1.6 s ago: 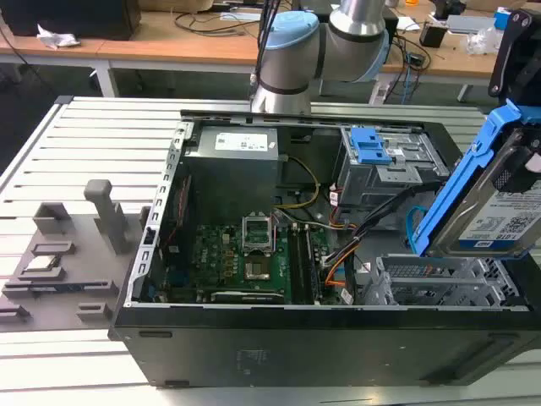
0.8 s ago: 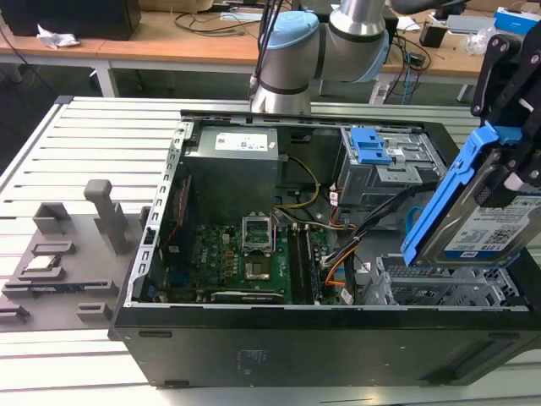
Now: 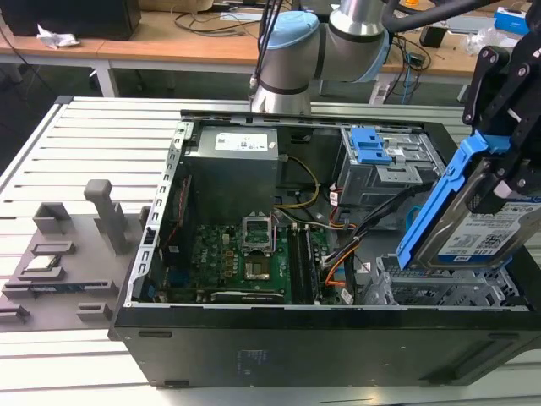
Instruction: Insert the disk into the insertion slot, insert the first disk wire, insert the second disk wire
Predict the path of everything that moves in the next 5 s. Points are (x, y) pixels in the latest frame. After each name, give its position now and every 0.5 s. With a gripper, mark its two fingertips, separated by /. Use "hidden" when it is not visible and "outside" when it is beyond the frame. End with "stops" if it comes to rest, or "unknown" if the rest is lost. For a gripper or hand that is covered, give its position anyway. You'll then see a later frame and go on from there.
hard disk in blue caddy: (483, 208) (478, 211) (473, 215) (468, 218) (463, 222) (458, 229) (453, 236) (451, 240) (449, 242) (448, 245) (444, 250)
black two-finger gripper: (483, 210)/(478, 195) (477, 213)/(472, 199) (471, 216)/(467, 203) (466, 219)/(461, 206) (460, 222)/(456, 210) (454, 230)/(450, 217) (448, 238)/(444, 225) (445, 241)/(441, 229) (443, 244)/(440, 231) (441, 247)/(438, 234) (440, 249)/(436, 235)

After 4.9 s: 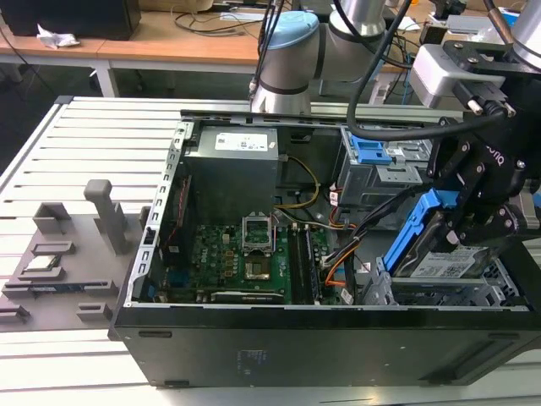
hard disk in blue caddy: (446, 247) (435, 264) (424, 281) stops
black two-finger gripper: (440, 249)/(436, 236) (442, 252)/(433, 231) (445, 256)/(429, 226) (437, 247)/(431, 232) (434, 241)/(432, 235) (434, 239)/(433, 236) (437, 235)/(436, 232) (441, 231)/(440, 227) (445, 227)/(443, 223) (449, 223)/(447, 218) (447, 223)/(445, 218)

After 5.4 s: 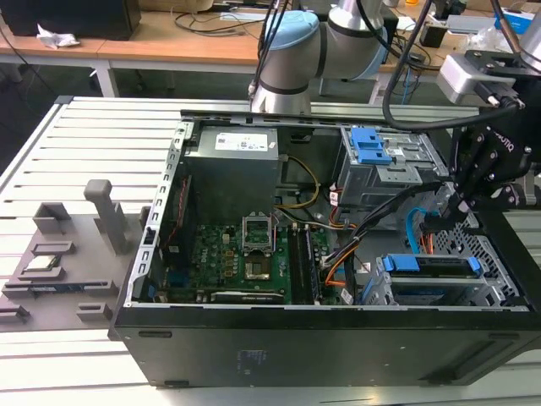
red and orange power cable: (429, 236) (429, 236) (429, 236) (429, 237) (429, 237) (431, 239) (433, 240) (435, 242) stops
black two-finger gripper: (445, 223)/(442, 218) (443, 225)/(441, 220) (442, 227)/(440, 222) (441, 228)/(439, 223) (442, 232)/(440, 227) (445, 238)/(443, 232) (449, 243)/(447, 238) (452, 249)/(450, 244) (454, 255)/(452, 250) (453, 258)/(451, 253) (451, 259)/(450, 254)

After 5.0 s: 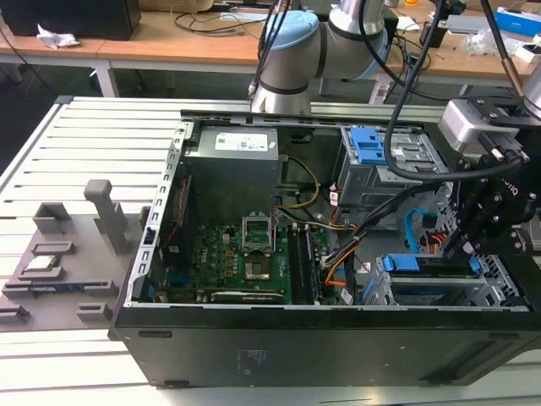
black two-finger gripper: (451, 259)/(450, 254) (451, 260)/(450, 254) (451, 262)/(449, 255) (453, 262)/(450, 253) (461, 248)/(457, 239) (468, 237)/(463, 227) (471, 236)/(465, 223) (474, 236)/(466, 220) (475, 236)/(467, 218) (465, 236)/(458, 219) (441, 233)/(437, 222)

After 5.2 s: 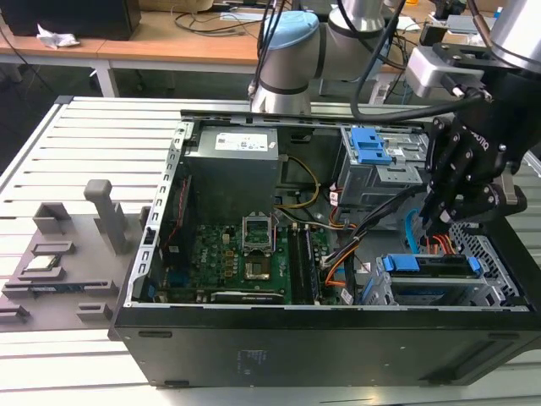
blue SATA data cable: (415, 226) (415, 226) (415, 227) (414, 227) (415, 228) (416, 230) (418, 231) (420, 233) stops
black two-finger gripper: (432, 233)/(429, 223) (431, 233)/(429, 225) (431, 233)/(429, 226) (431, 234)/(429, 227) (431, 235)/(429, 229) (433, 240)/(431, 235) (435, 245)/(434, 240) (437, 250)/(436, 245) (438, 253)/(436, 248) stops

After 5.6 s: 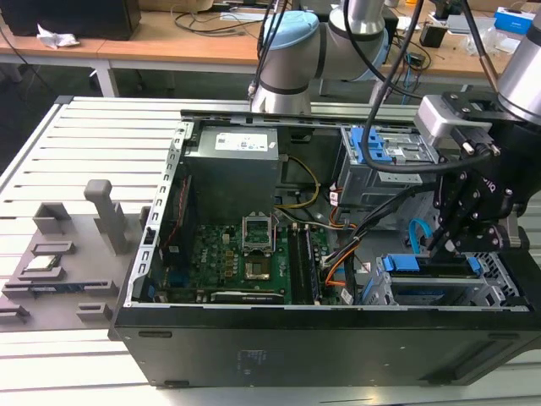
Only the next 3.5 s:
black two-finger gripper: (436, 259)/(434, 254) (437, 259)/(435, 254) (436, 260)/(434, 255) (436, 261)/(434, 254) (437, 263)/(434, 252) (443, 253)/(438, 242) (451, 237)/(446, 226) (460, 217)/(455, 206)

